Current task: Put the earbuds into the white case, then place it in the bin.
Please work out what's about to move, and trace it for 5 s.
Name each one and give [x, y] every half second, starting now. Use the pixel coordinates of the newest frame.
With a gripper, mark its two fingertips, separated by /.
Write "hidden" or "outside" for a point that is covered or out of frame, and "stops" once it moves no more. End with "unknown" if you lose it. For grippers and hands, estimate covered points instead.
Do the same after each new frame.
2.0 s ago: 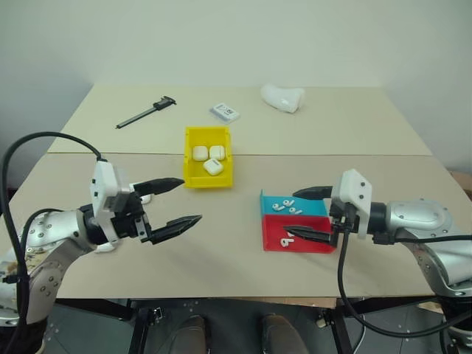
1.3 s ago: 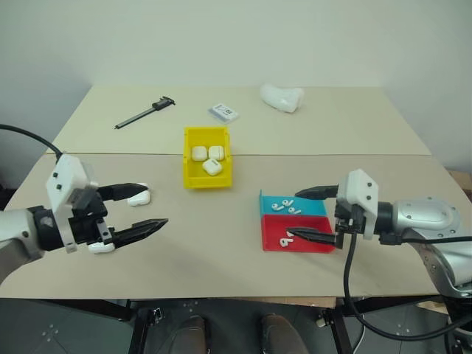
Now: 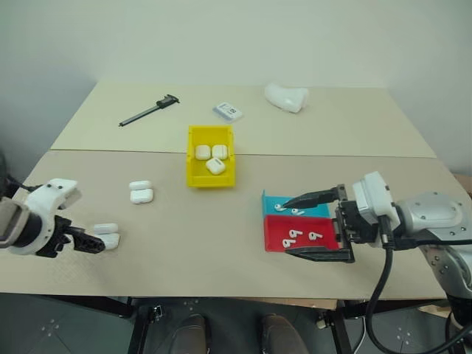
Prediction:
white earbud charging case: [106, 237] [106, 237] [108, 234] [86, 209] [173, 119] [232, 153] [236, 171] [239, 176] [241, 176] [243, 174] [244, 172]
white earbud: [313, 235] [313, 235] [313, 235] [313, 235] [313, 235] [313, 235] [313, 235] [313, 235] [312, 225] [310, 200] [308, 176]
left gripper: [96, 240]/[105, 248] [98, 237]/[123, 246] [100, 235]/[127, 243] [78, 209]/[101, 220] [174, 124]/[195, 133] [228, 150]/[247, 180] [232, 164]/[248, 200] [236, 168]/[252, 204] [238, 169]/[255, 204] [240, 166]/[257, 203] [241, 164]/[258, 201]
right gripper: [282, 206]/[285, 251] [285, 206]/[288, 253] [286, 206]/[289, 252] [288, 209]/[289, 254] [295, 206]/[295, 248] [299, 207]/[294, 249] [305, 211]/[300, 243] [312, 222]/[309, 242] [312, 217]/[310, 230] [308, 195]/[306, 205] [304, 173]/[302, 179]

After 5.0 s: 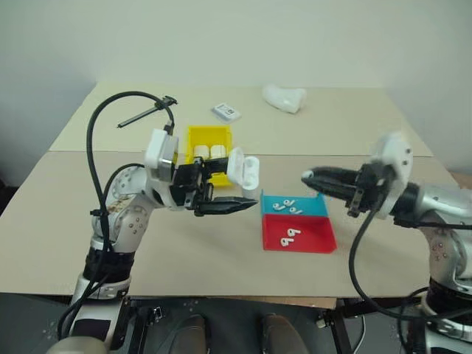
white earbud charging case: [244, 172] [249, 173] [251, 174] [252, 176] [254, 178] [250, 171] [244, 161] [238, 163] [232, 163] [232, 163] [236, 159]
white earbud: [308, 176] [290, 151] [263, 151] [261, 155] [260, 161] [256, 159] [251, 153] [243, 155] [237, 154] [237, 154] [241, 150]
white earbud: [288, 203] [288, 203] [288, 203] [288, 203] [288, 203] [286, 202] [284, 201] hidden hidden hidden [294, 178]
left gripper: [241, 164]/[258, 201] [245, 165]/[261, 203] [247, 167]/[261, 204] [249, 167]/[262, 205] [251, 170]/[263, 206] [247, 163]/[260, 200] [241, 156]/[257, 192] [235, 157]/[252, 193] [229, 157]/[247, 192] [229, 157]/[247, 192] [233, 153]/[251, 188]
right gripper: [304, 173]/[302, 179] [287, 147]/[283, 156] [260, 144]/[254, 156] [260, 147]/[254, 160] [257, 153]/[252, 167] [272, 153]/[268, 175] [286, 158]/[286, 185] [282, 179]/[288, 198] [281, 195]/[288, 207] [282, 199]/[286, 204] [292, 174]/[294, 181]

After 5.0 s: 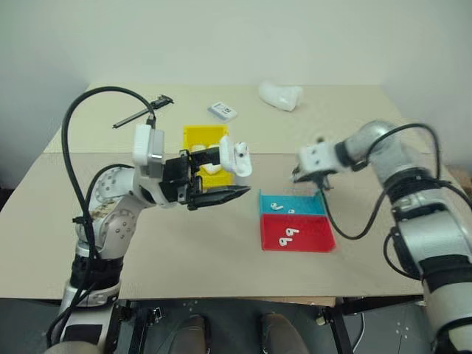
white earbud charging case: [236, 159] [253, 157] [258, 158] [256, 159] [254, 158] [248, 157] [235, 157] [232, 155] [232, 154] [231, 154] [235, 153]
white earbud: [241, 150] [259, 148] [263, 149] [262, 150] [259, 149] [253, 148] [239, 148] [236, 145] [235, 144] [235, 145] [239, 143]
white earbud: [294, 178] [295, 145] [276, 150] hidden hidden hidden hidden hidden hidden hidden hidden
white earbud: [277, 206] [277, 206] [277, 206] [277, 206] [277, 206] [277, 206] [277, 206] [274, 206] [274, 206] [274, 202] [280, 172]
left gripper: [233, 153]/[251, 188] [250, 152]/[266, 186] [255, 154]/[270, 188] [253, 154]/[269, 188] [251, 153]/[266, 187] [245, 152]/[261, 185] [232, 152]/[250, 184] [229, 151]/[248, 182] [228, 150]/[248, 181] [228, 150]/[247, 181] [232, 149]/[251, 180]
right gripper: [292, 174]/[294, 181] [293, 141]/[290, 149] [275, 145]/[270, 155] [276, 150]/[268, 168] [286, 152]/[275, 180] [286, 171]/[280, 202] [273, 188]/[278, 206] [271, 196]/[278, 209] [271, 200]/[276, 210] [272, 199]/[274, 205] [278, 170]/[278, 177]

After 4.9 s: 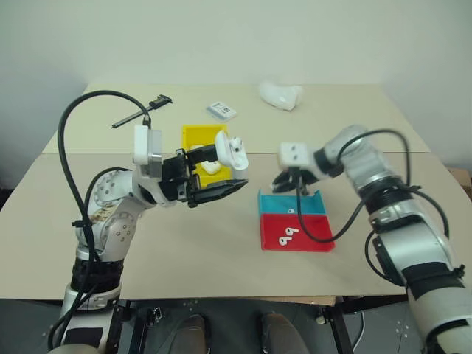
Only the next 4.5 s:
white earbud charging case: [232, 153] [247, 150] [254, 150] [257, 154] [260, 157] [264, 160] [269, 162] [244, 140] [216, 139] [209, 148]
white earbud: [236, 144] [252, 140] [260, 142] [263, 145] [265, 148] [267, 150] hidden hidden hidden hidden
white earbud: [274, 187] [304, 116] [268, 142] [264, 152] [266, 156] [269, 161] hidden hidden hidden hidden
left gripper: [229, 150]/[248, 181] [244, 147]/[262, 177] [251, 148]/[268, 178] [254, 151]/[270, 183] [257, 153]/[271, 184] [260, 155]/[273, 185] [264, 156]/[277, 185] [235, 137]/[255, 156] [204, 136]/[228, 142] [192, 142]/[222, 142]
right gripper: [272, 184]/[273, 191] [303, 111]/[298, 120] [268, 138]/[262, 147] [265, 147]/[259, 157] [270, 140]/[265, 152] [275, 133]/[271, 148] [266, 150]/[263, 159] [271, 157]/[269, 160] [270, 168]/[269, 170] [264, 176]/[263, 178]

